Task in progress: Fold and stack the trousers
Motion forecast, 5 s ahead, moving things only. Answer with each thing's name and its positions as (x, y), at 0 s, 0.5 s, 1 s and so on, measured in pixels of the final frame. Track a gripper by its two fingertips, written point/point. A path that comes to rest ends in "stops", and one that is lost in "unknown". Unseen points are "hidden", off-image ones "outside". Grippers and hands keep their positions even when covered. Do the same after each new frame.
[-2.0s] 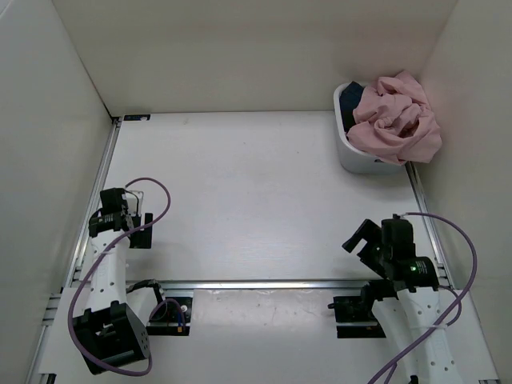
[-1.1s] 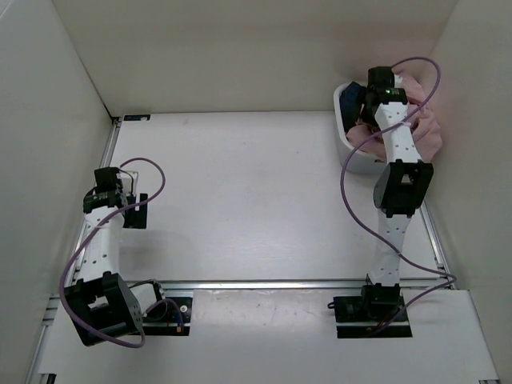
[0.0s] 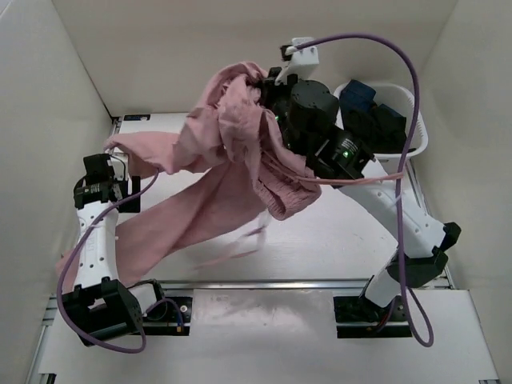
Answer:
pink trousers: (214, 176) (255, 198) (256, 197) (256, 197) (257, 198) (257, 199) (258, 200) stops
robot's left gripper: (103, 207)/(132, 208) (102, 213)/(131, 216) (162, 197)/(180, 215) (194, 204)/(207, 224) (187, 208)/(201, 229) (207, 155)/(221, 179) (258, 183)/(261, 212) (282, 168)/(289, 195) (294, 155)/(303, 186) (318, 149)/(328, 178) (330, 166)/(330, 166)
robot's right gripper: (261, 82)/(261, 82) (312, 180)/(338, 187) (348, 183)/(379, 181) (345, 132)/(377, 129) (320, 158)/(348, 150) (277, 131)/(312, 124) (281, 125)/(312, 125) (295, 117)/(325, 124) (317, 127)/(339, 143) (307, 131)/(328, 147) (306, 141)/(327, 155)

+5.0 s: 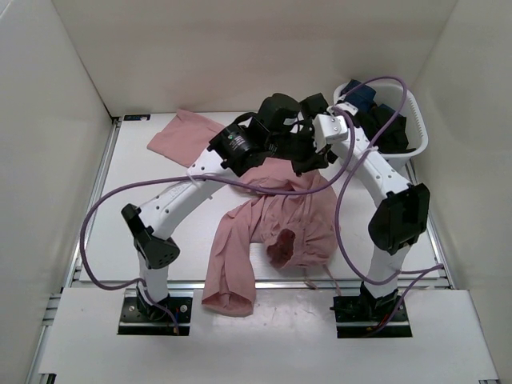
pink trousers: (258, 203) (253, 199) (253, 205) (251, 205) (252, 204) (263, 194) (282, 190) (282, 188) (278, 183) (268, 180) (253, 195)
robot's left gripper: (329, 165)/(329, 165) (266, 123)/(266, 123) (287, 148)/(288, 149) (217, 158)/(233, 184) (212, 247)/(216, 271) (221, 259)/(221, 282) (272, 254)/(266, 280) (308, 265)/(303, 291) (260, 283)/(260, 283) (193, 214)/(193, 214) (122, 221)/(123, 222)
robot's right gripper: (307, 142)/(328, 156) (333, 160)/(357, 172) (346, 145)/(375, 157) (309, 219)/(338, 222) (301, 234)/(315, 240) (352, 178)/(356, 180) (320, 204)/(348, 212) (361, 203)/(384, 223) (334, 227)/(355, 245) (357, 222)/(357, 222) (394, 190)/(412, 204)

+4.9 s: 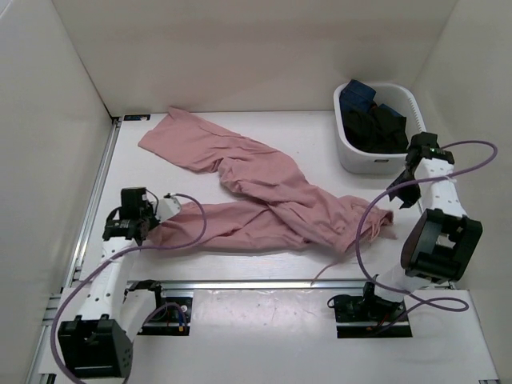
pink trousers: (256, 194) (242, 201) (239, 202) (237, 196) (245, 193) (254, 205) (238, 216) (237, 216) (247, 182) (248, 211) (256, 234)
robot's left gripper: (133, 222)/(133, 222) (119, 217)/(136, 234) (129, 217)/(148, 232) (132, 225)/(132, 225) (82, 185)/(83, 185) (102, 229)/(119, 238) (189, 135)/(204, 150) (202, 166)/(202, 166) (120, 110)/(120, 110) (106, 228)/(106, 228) (89, 268)/(89, 268)
robot's right gripper: (393, 200)/(402, 207) (318, 196)/(345, 204) (283, 255)/(309, 246) (325, 236)/(325, 236) (384, 172)/(384, 172) (390, 197)/(390, 197) (369, 228)/(369, 228) (369, 228)/(369, 228) (391, 153)/(391, 153) (384, 219)/(384, 219) (389, 240)/(389, 240)

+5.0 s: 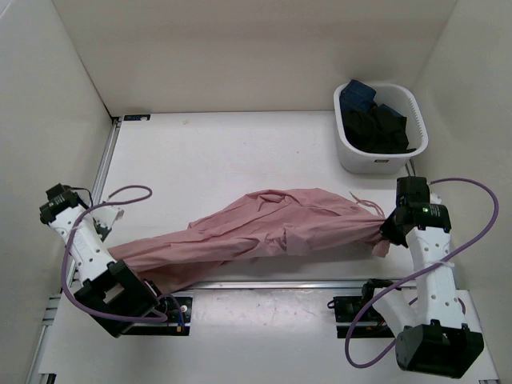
pink trousers: (256, 234) (255, 248) (253, 250) (249, 234) (249, 196) (248, 192) (246, 190) (246, 193) (244, 213) (246, 203) (255, 203)
robot's left gripper: (88, 265)/(88, 265) (63, 262)/(88, 276) (131, 231)/(144, 247) (165, 256)/(165, 256) (155, 173)/(168, 184) (101, 189)/(127, 192) (107, 222)/(129, 215) (113, 214)/(113, 214) (92, 229)/(92, 229) (107, 198)/(107, 198) (171, 247)/(171, 247)
robot's right gripper: (390, 238)/(390, 238) (390, 227)/(413, 251) (355, 214)/(380, 228) (356, 241)/(361, 244) (347, 185)/(364, 196) (366, 193)/(388, 211) (353, 216)/(369, 238) (367, 217)/(367, 217) (383, 229)/(383, 229) (377, 200)/(377, 200) (379, 216)/(380, 217)

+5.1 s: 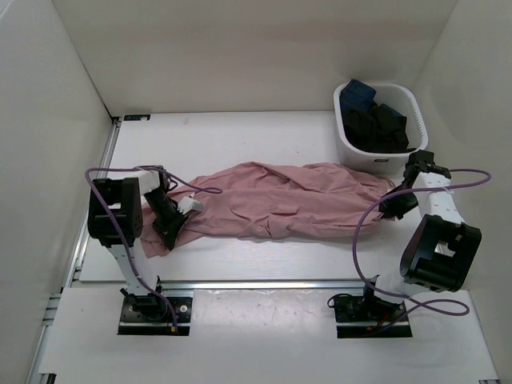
pink trousers: (258, 203) (262, 174) (248, 159) (251, 200) (253, 217) (253, 220) (251, 220) (248, 220) (244, 223) stops
robot's left gripper: (171, 248)/(171, 248) (148, 170)/(148, 170) (109, 125)/(109, 125) (96, 216)/(96, 216) (104, 264)/(104, 264) (65, 264)/(85, 265) (75, 236)/(90, 237) (148, 143)/(165, 147) (160, 168)/(164, 170) (141, 164)/(158, 169) (143, 159)/(161, 165)
robot's right gripper: (381, 216)/(381, 217) (373, 197)/(374, 198) (361, 165)/(361, 165) (380, 223)/(380, 224) (381, 251)/(382, 252) (400, 227)/(416, 251) (390, 206)/(407, 227) (372, 189)/(389, 207) (378, 210)/(378, 210) (377, 209)/(377, 209) (375, 205)/(381, 210)

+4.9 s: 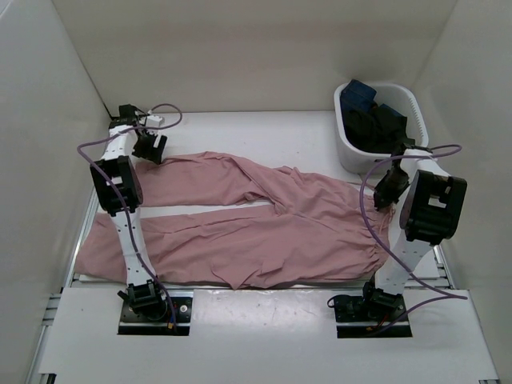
pink trousers: (242, 226) (242, 226) (242, 219) (239, 228) (238, 228) (238, 227) (238, 212) (236, 227) (234, 242) stops
robot's left gripper: (142, 158)/(161, 164) (155, 166)/(155, 166) (129, 121)/(129, 121) (124, 229)/(137, 234) (112, 164)/(133, 172) (139, 181)/(141, 182) (123, 145)/(123, 145) (97, 195)/(97, 195) (104, 263)/(105, 263) (88, 262)/(104, 267) (99, 271)/(117, 280)
robot's right gripper: (376, 207)/(379, 209) (378, 208)/(380, 210) (377, 203)/(377, 203) (376, 196)/(376, 196) (376, 198)/(376, 198) (379, 197)/(379, 197) (388, 183)/(388, 183) (386, 202)/(386, 202) (368, 258)/(368, 258) (363, 233)/(379, 253) (332, 214)/(356, 224)

